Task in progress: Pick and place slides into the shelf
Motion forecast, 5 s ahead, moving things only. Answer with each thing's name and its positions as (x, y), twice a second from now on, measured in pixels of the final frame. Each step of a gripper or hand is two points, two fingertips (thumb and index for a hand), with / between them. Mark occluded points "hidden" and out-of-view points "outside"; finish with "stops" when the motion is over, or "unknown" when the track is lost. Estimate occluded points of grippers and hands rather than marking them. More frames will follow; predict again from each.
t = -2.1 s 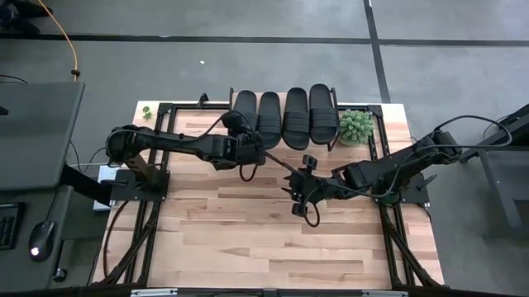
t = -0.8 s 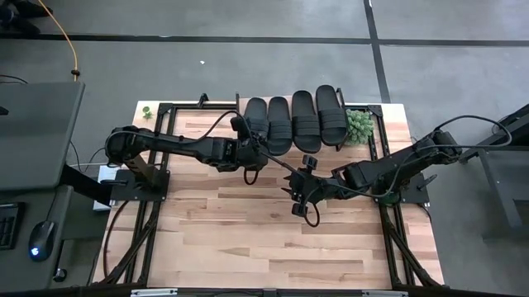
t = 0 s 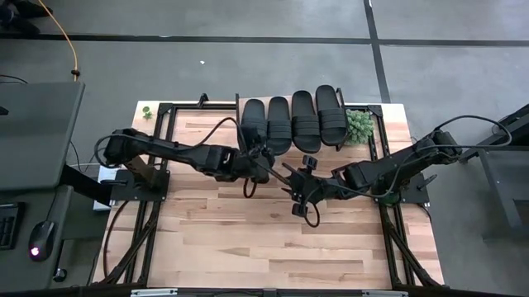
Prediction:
robot's left gripper: (266, 135)/(269, 149) (260, 138)/(262, 151) (244, 133)/(247, 145) (241, 134)/(244, 146) (241, 136)/(244, 148) stops
robot's right gripper: (282, 188)/(284, 180) (282, 184)/(285, 176) (283, 164)/(287, 156) (280, 146)/(284, 139) (280, 133)/(284, 126) (284, 126)/(288, 120) (286, 128)/(289, 121) (290, 137)/(293, 130) stops

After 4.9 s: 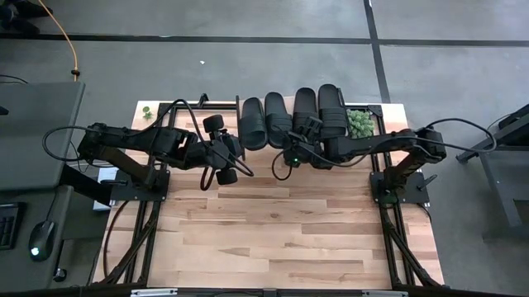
robot's right gripper: (290, 136)/(294, 129) (278, 140)/(281, 133) (263, 140)/(265, 132) (259, 138)/(261, 130) (259, 141)/(262, 134) (261, 142)/(263, 135) (260, 138)/(262, 130) (254, 134)/(257, 126) (249, 139)/(250, 131) (251, 142)/(253, 135) (253, 142)/(255, 135)

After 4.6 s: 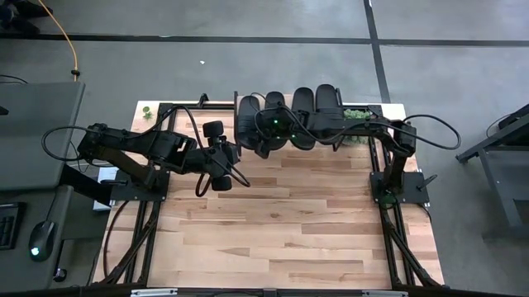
robot's left gripper: (237, 146)/(238, 158) (237, 146)/(238, 158) (236, 147)/(237, 158) (233, 143)/(234, 155) (222, 137)/(224, 150) (219, 137)/(220, 150) (214, 142)/(214, 155) (207, 151)/(206, 163) (207, 157)/(206, 169) (206, 162)/(204, 174) (204, 165)/(203, 176)
robot's right gripper: (251, 142)/(254, 136) (252, 142)/(255, 136) (250, 140)/(252, 133) (258, 131)/(260, 123) (273, 134)/(273, 125) (300, 145)/(299, 135) (326, 148)/(324, 138) (338, 158)/(336, 147) (340, 172)/(338, 161) (347, 172)/(345, 162) (348, 175)/(346, 165)

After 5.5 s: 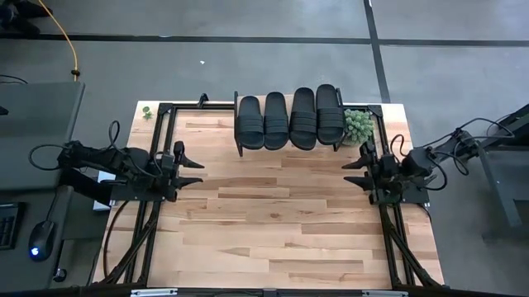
robot's left gripper: (205, 169)/(203, 179) (204, 168)/(202, 179) (204, 169)/(202, 179) (204, 169)/(202, 180) (208, 172)/(206, 182) (212, 177)/(210, 187) (211, 183)/(208, 193) (211, 186)/(208, 196) stops
robot's right gripper: (343, 178)/(341, 168) (344, 180)/(342, 170) (344, 183)/(342, 174) (347, 183)/(345, 174) (348, 183)/(346, 174) (345, 184)/(343, 175) (342, 187)/(340, 178) (338, 193)/(336, 185) stops

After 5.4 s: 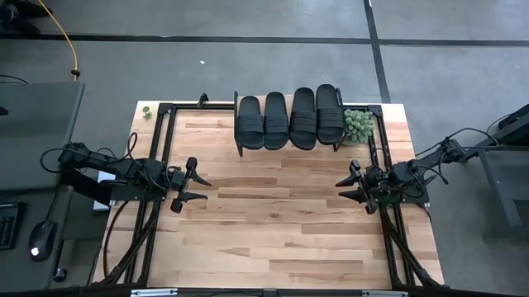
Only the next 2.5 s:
human hand: outside outside outside (7, 261)/(22, 241) (19, 245)/(32, 229) (21, 243)/(34, 229)

